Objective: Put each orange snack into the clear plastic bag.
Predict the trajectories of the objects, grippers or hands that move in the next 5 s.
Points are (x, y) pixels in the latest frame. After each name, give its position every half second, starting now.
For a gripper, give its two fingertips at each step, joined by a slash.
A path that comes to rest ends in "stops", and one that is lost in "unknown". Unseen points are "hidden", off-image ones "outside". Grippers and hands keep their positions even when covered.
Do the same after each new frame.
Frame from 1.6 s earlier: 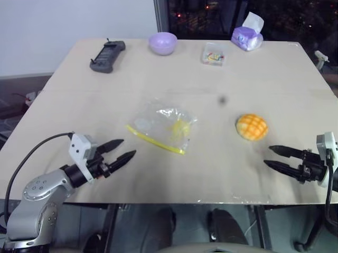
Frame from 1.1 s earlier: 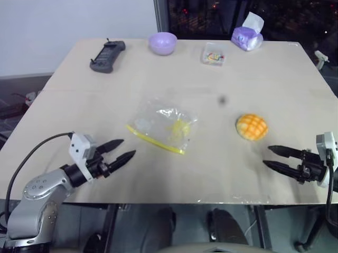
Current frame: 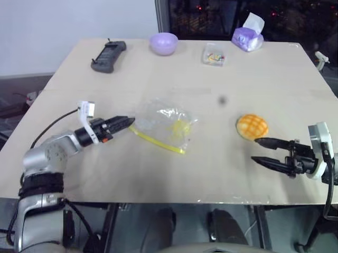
clear plastic zip bag with yellow seal: (163, 125) (162, 125) (161, 125) (162, 126) (166, 129) (173, 129) (181, 124) (189, 120) (190, 116) (188, 114) (182, 112)
left gripper: (128, 117)/(135, 119) (131, 114)/(137, 115) (134, 111)/(139, 112) (138, 112)/(141, 112) (143, 120)/(145, 121) (148, 122)/(150, 123) (156, 115)/(158, 116) (164, 108)/(165, 109) (162, 110)/(164, 114) (170, 109)/(174, 118) (181, 105)/(189, 121)
right gripper: (255, 140)/(251, 158) (254, 142)/(250, 160) (253, 145)/(249, 162) (253, 146)/(248, 163) (253, 146)/(249, 163) (246, 142)/(242, 159) (229, 136)/(224, 152) (211, 129)/(206, 145) (220, 128)/(219, 134) (218, 121)/(218, 124) (211, 110)/(211, 114)

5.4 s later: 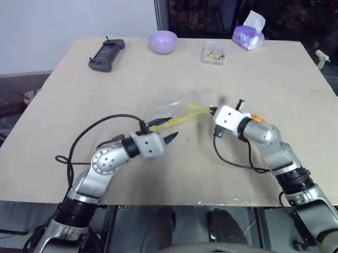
clear plastic zip bag with yellow seal: (180, 110) (178, 110) (177, 110) (177, 110) (180, 108) (182, 108) (182, 109) (180, 108) (181, 103) stops
left gripper: (173, 118)/(178, 132) (159, 120)/(166, 132) (157, 119)/(164, 132) (160, 124)/(161, 126) (160, 121)/(161, 123) (162, 119)/(163, 121) (164, 119)/(165, 121) (170, 117)/(171, 119) (166, 115)/(167, 118) stops
right gripper: (210, 108)/(210, 112) (210, 109)/(210, 112) (210, 109)/(210, 112) (209, 109)/(209, 113) (216, 113)/(209, 128) (184, 115)/(184, 118) (193, 110)/(193, 112) (194, 101)/(185, 120) (194, 100)/(186, 124) (256, 111)/(237, 127) (269, 128)/(250, 139)

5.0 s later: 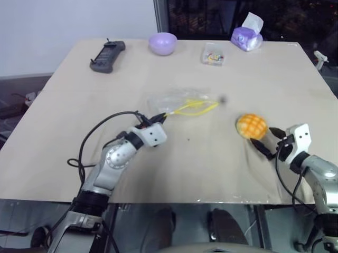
clear plastic zip bag with yellow seal: (181, 103) (181, 103) (181, 103) (181, 103) (185, 104) (174, 103) (178, 104) (177, 106) (183, 107) (189, 109) (196, 112)
round orange bun: (252, 127) (246, 123) (242, 122) (239, 122) (209, 124) (203, 120) (206, 113) (203, 111) (203, 106) (202, 109) (202, 114)
left gripper: (165, 113)/(166, 116) (166, 113)/(167, 116) (166, 114)/(167, 116) (166, 114)/(167, 116) (170, 116)/(171, 118) (172, 116)/(173, 119) (173, 118)/(174, 120) (178, 117)/(179, 120) (185, 120)/(186, 122) (190, 120)/(190, 122) (191, 120)/(192, 122)
right gripper: (269, 128)/(250, 139) (261, 124)/(243, 135) (255, 123)/(242, 132) (247, 126)/(244, 129) (221, 126)/(218, 131) (214, 122)/(211, 126) (218, 115)/(214, 119) (214, 113)/(210, 116) (213, 106)/(210, 109) (213, 108)/(209, 112) (216, 112)/(211, 116)

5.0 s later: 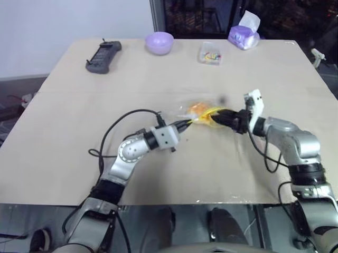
clear plastic zip bag with yellow seal: (196, 112) (200, 112) (203, 112) (203, 111) (215, 83) (211, 95) stops
round orange bun: (202, 114) (201, 113) (201, 113) (203, 112) (219, 89) (207, 103) (205, 106) stops
left gripper: (191, 120)/(192, 122) (190, 118)/(191, 120) (190, 116)/(191, 118) (189, 114)/(190, 116) (186, 65)/(187, 69) (185, 73)/(187, 76) (187, 75)/(188, 78) stops
right gripper: (216, 112)/(211, 116) (227, 107)/(222, 117) (233, 104)/(231, 118) (234, 107)/(233, 112) (251, 65)/(251, 69) (227, 73)/(223, 88) (202, 67)/(198, 85) (193, 72)/(192, 79) (191, 73)/(190, 78) (190, 72)/(190, 79) (189, 70)/(188, 79)

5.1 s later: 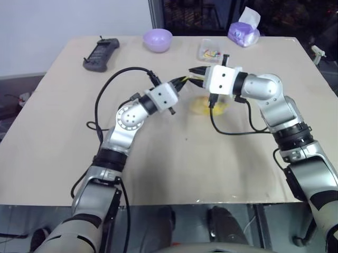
clear plastic zip bag with yellow seal: (211, 98) (211, 98) (211, 97) (211, 97) (210, 97) (206, 95) (203, 95) (196, 94) (222, 84) (208, 92) (199, 102)
round orange bun: (206, 106) (206, 106) (206, 106) (207, 106) (207, 105) (207, 104) (206, 104) (204, 102) (228, 95) (219, 105) (210, 111)
left gripper: (186, 76)/(187, 79) (186, 76)/(187, 79) (186, 76)/(187, 79) (186, 76)/(187, 79) (185, 75)/(187, 78) (180, 71)/(182, 74) (175, 69)/(177, 72) (167, 71)/(168, 73) (135, 70)/(137, 71) (151, 69)/(158, 77) (163, 63)/(176, 78)
right gripper: (189, 70)/(188, 79) (188, 72)/(188, 79) (189, 73)/(189, 79) (190, 74)/(190, 79) (191, 74)/(191, 79) (191, 74)/(191, 78) (195, 73)/(195, 77) (210, 77)/(209, 82) (238, 73)/(237, 77) (226, 75)/(224, 80) (211, 85)/(210, 89)

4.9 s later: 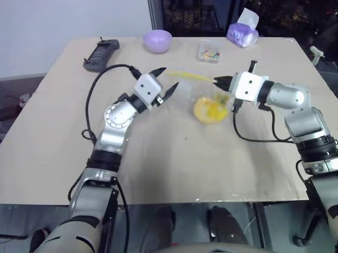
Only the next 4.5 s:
clear plastic zip bag with yellow seal: (198, 97) (198, 103) (198, 104) stops
left gripper: (166, 68)/(178, 82) (164, 67)/(175, 83) (164, 72)/(174, 88) (165, 77)/(173, 94) (168, 81)/(173, 92) (171, 88)/(172, 91) (172, 87)/(173, 90) (173, 88)/(174, 91) stops
right gripper: (214, 79)/(213, 83) (211, 86)/(210, 90) (210, 88)/(210, 92) (210, 89)/(209, 93) (208, 91)/(208, 96) (206, 92)/(206, 96) (209, 87)/(207, 104) (209, 86)/(207, 101) (210, 89)/(209, 96) (210, 90)/(209, 95)

